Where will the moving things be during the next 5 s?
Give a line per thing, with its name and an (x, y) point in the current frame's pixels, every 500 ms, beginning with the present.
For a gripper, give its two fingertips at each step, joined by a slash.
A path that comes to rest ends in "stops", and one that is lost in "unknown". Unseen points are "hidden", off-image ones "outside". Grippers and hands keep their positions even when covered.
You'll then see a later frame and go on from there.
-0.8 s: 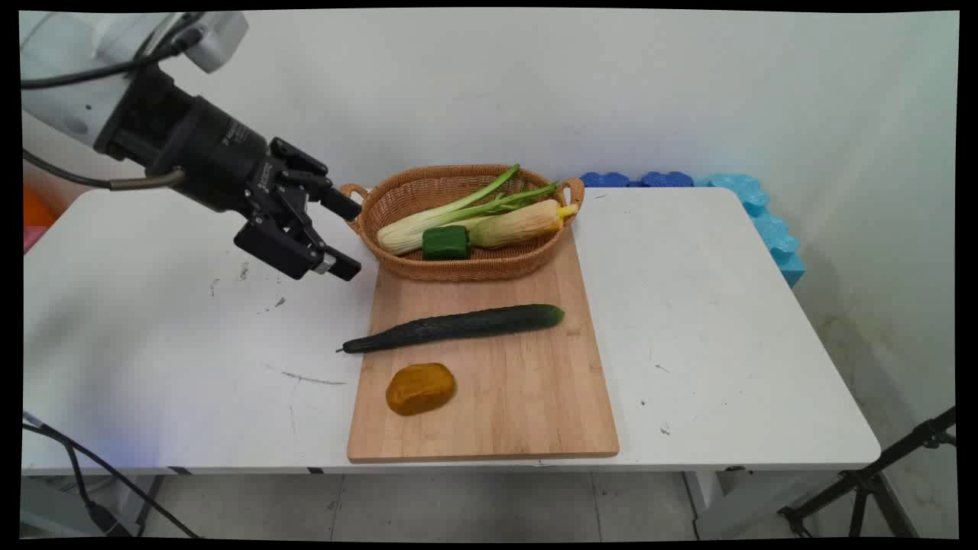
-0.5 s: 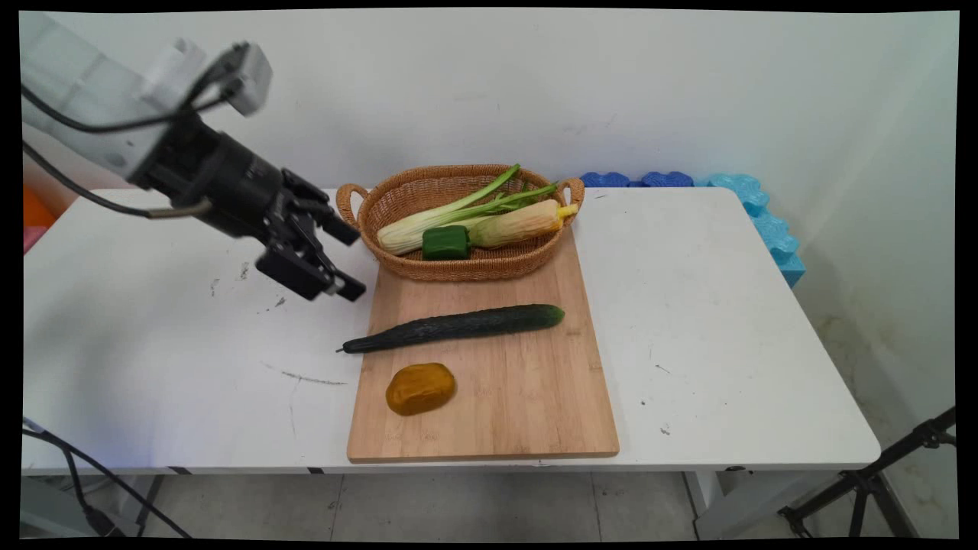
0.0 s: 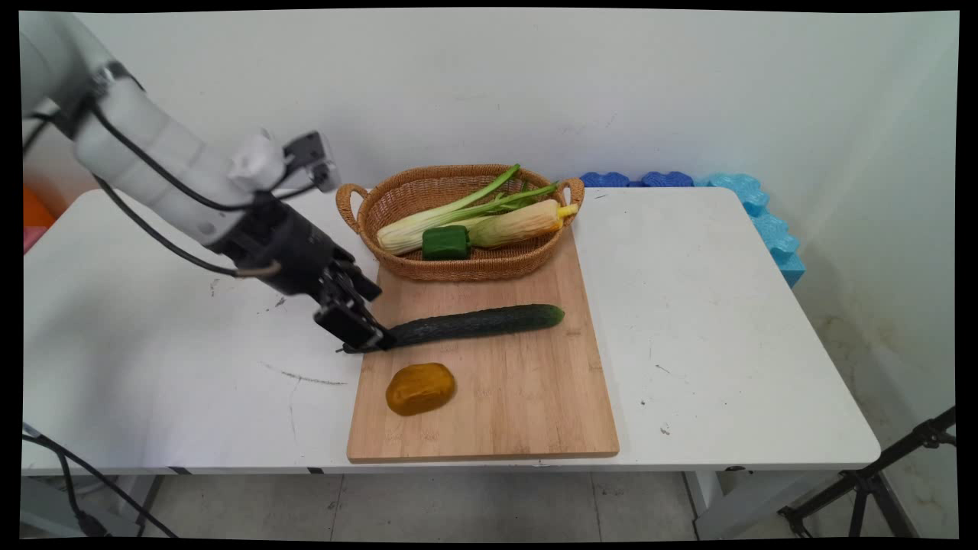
brown potato: (420, 388) (420, 388) (420, 388) (422, 390) (427, 380) (429, 329) (434, 240) (442, 185) (466, 193) (485, 210) (493, 231)
black two-finger gripper: (387, 342)/(376, 293) (414, 381)/(397, 333) (427, 397)/(410, 349) (436, 404)/(420, 364) (438, 385)/(427, 361) (441, 335)/(430, 311) (448, 244)/(437, 225) (457, 189)/(446, 170) (480, 197)/(469, 179) (497, 214)/(488, 196) (503, 229)/(494, 210)

